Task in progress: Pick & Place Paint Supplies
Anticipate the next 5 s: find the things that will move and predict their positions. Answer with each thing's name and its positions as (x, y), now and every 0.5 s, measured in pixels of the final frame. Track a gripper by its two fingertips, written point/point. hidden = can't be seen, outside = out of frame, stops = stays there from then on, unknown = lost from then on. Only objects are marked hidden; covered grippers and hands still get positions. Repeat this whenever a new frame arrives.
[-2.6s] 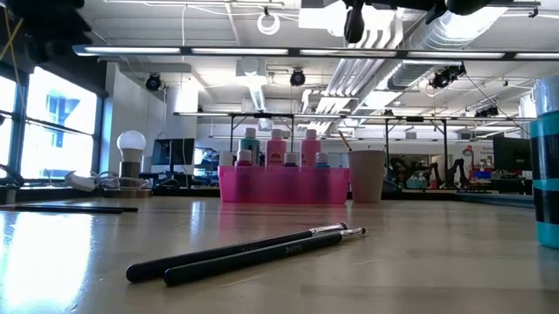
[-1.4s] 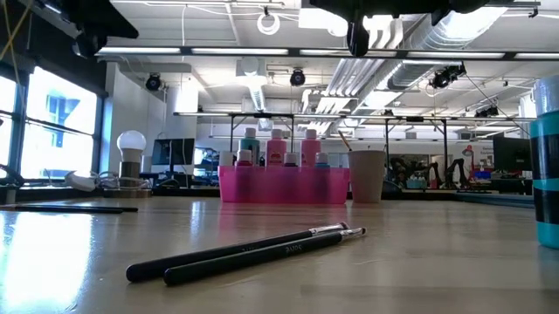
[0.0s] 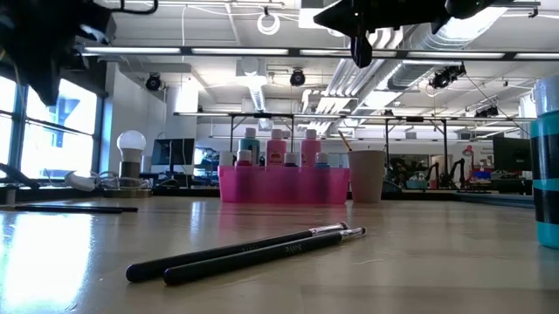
thin black paintbrush with orange tip: (51, 208) (51, 208) (51, 208) (51, 208) (53, 207) (60, 203) (67, 200) stops
robot's left gripper: (49, 104)/(49, 104) (5, 157)/(5, 157) (8, 181)/(8, 181) (16, 182)/(16, 182) (44, 196)/(44, 196) (26, 216)/(26, 216) (138, 139)/(138, 139) (102, 92)/(102, 92) (96, 126)/(96, 126) (88, 142)/(88, 142) (93, 146)/(93, 146)
robot's right gripper: (313, 19)/(313, 20) (314, 27)/(314, 27) (314, 29)/(314, 29) (314, 30)/(314, 31) (314, 30)/(314, 30) (315, 23)/(315, 23) (316, 22)/(316, 22) (316, 20)/(316, 20) (318, 17)/(318, 17) (316, 22)/(316, 22) (314, 31)/(314, 31)

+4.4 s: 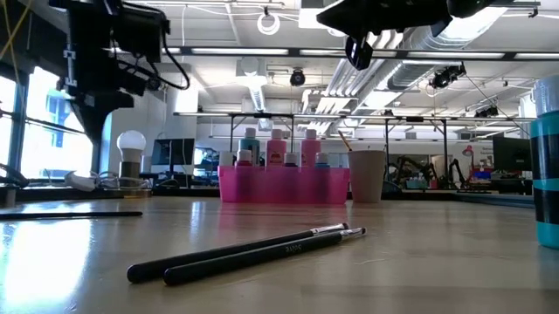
thin black paintbrush with orange tip: (68, 199) (68, 199) (68, 199) (68, 199) (68, 199) (68, 199) (101, 200) (110, 204) (76, 210) (59, 213) (59, 213)
robot's left gripper: (95, 140)/(95, 140) (91, 142)/(91, 142) (99, 160)/(99, 160) (108, 164)/(108, 164) (91, 187)/(91, 187) (93, 192)/(93, 192) (118, 199)/(118, 199) (153, 189)/(153, 189) (130, 144)/(130, 144) (119, 132)/(119, 132) (105, 137)/(105, 137)
robot's right gripper: (316, 19)/(316, 19) (314, 30)/(314, 30) (314, 29)/(314, 29) (313, 25)/(313, 25) (313, 25)/(313, 25) (313, 25)/(313, 25) (313, 25)/(313, 25) (313, 25)/(313, 25) (313, 25)/(313, 26) stops

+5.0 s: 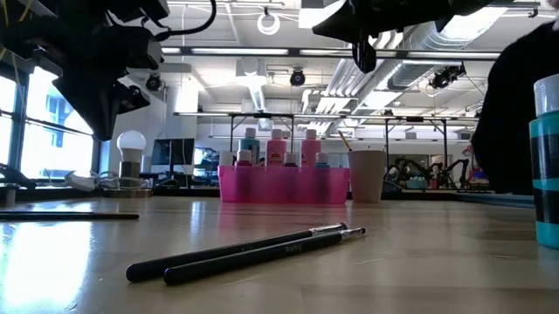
robot's left gripper: (105, 137)/(105, 137) (111, 157)/(111, 157) (182, 133)/(182, 133) (220, 115)/(220, 115) (184, 137)/(184, 137) (136, 159)/(136, 159) (127, 161)/(127, 161) (120, 189)/(109, 188) (116, 196)/(106, 194) (100, 214)/(90, 212) (113, 213)/(105, 213)
robot's right gripper: (313, 30)/(313, 30) (311, 26)/(311, 26) outside outside outside outside outside outside outside/(331, 0) stops

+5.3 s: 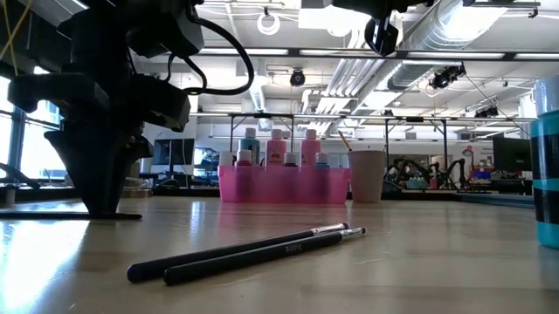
robot's left gripper: (112, 213)/(104, 213) (107, 213)/(98, 211) (123, 200)/(112, 198) (102, 203)/(90, 201) (124, 201)/(115, 199) (148, 199)/(143, 197) (142, 200)/(136, 199) (129, 201)/(121, 199) (127, 200)/(118, 199) (142, 198)/(135, 196) (143, 206)/(135, 205)

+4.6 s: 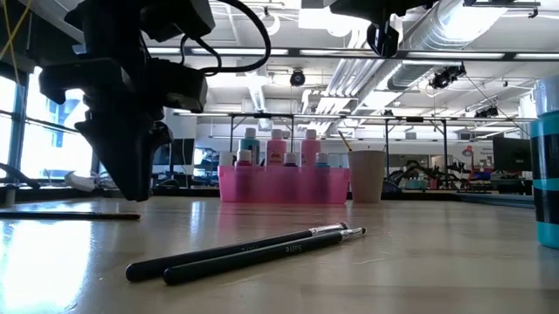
thin black paintbrush with orange tip: (61, 214) (63, 213) (65, 213) (66, 213) (67, 212) (68, 212) (69, 212) (69, 213) (72, 208) (98, 180) (158, 108)
black paintbrush: (65, 216) (55, 217) (45, 217) (48, 217) (51, 217) (53, 216) (57, 217) (60, 217) stops
robot's left gripper: (141, 198)/(134, 197) (142, 214)/(134, 214) (136, 218)/(128, 218) (135, 218)/(127, 219) (125, 219)/(116, 221) (130, 223)/(122, 225) (136, 226)/(129, 228) (145, 225)/(145, 226) (138, 221)/(138, 221) (171, 173)/(171, 173) (220, 85)/(220, 85)
robot's right gripper: (331, 10)/(331, 10) (331, 10)/(331, 11) (331, 12)/(331, 12) (331, 12)/(331, 12) (331, 12)/(331, 12) (331, 12)/(331, 12) (331, 12)/(331, 13) (331, 12)/(331, 12) (331, 12)/(331, 12) (333, 6)/(333, 7) outside

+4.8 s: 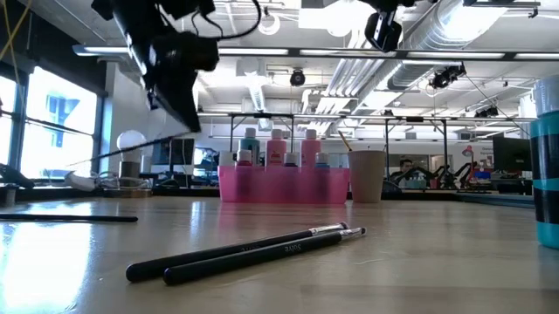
thin black paintbrush with orange tip: (130, 148) (199, 47) hidden hidden hidden hidden (301, 0) (302, 0) (302, 0) (302, 0) (307, 2)
robot's left gripper: (197, 130)/(197, 130) outside outside outside outside outside outside outside outside outside outside

